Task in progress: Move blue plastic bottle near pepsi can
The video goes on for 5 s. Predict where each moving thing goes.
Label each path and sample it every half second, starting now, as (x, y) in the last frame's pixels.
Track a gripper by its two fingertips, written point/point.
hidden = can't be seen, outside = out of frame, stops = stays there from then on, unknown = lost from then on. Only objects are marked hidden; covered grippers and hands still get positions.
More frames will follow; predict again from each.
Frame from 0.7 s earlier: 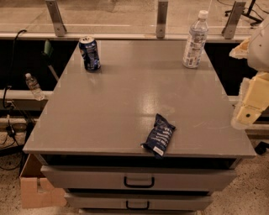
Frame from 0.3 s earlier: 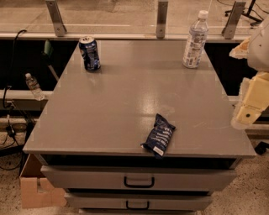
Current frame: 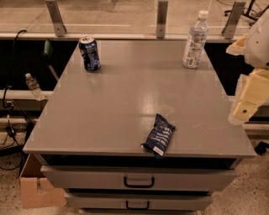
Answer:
clear plastic water bottle: (196, 41) (196, 41) (196, 41) (196, 41) (196, 41) (196, 41) (196, 41) (196, 40) (198, 35) (195, 31) (179, 33)
robot gripper: (235, 121)/(227, 51) (213, 96)/(218, 41) (202, 79)/(210, 36) (196, 65)/(204, 33) (189, 52)/(198, 30) (186, 48)/(195, 30) (182, 43)/(192, 29) (188, 38)/(194, 31) (191, 34)/(196, 27) (188, 31)/(193, 24) (173, 33)/(178, 25)

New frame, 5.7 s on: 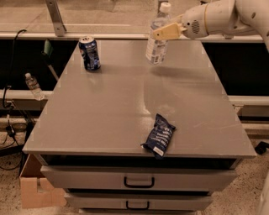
clear plastic water bottle: (159, 35) (140, 35) (123, 36) (112, 38) (108, 43) (108, 45) (106, 48) stops
robot gripper: (153, 35)/(157, 27) (133, 36)/(138, 28) (116, 37)/(121, 28) (104, 39)/(109, 30) (100, 43)/(106, 34) (100, 45)/(105, 36) (99, 50)/(105, 38) (99, 54)/(103, 35) (102, 56)/(106, 34) (121, 47)/(127, 29) (148, 37)/(155, 25)

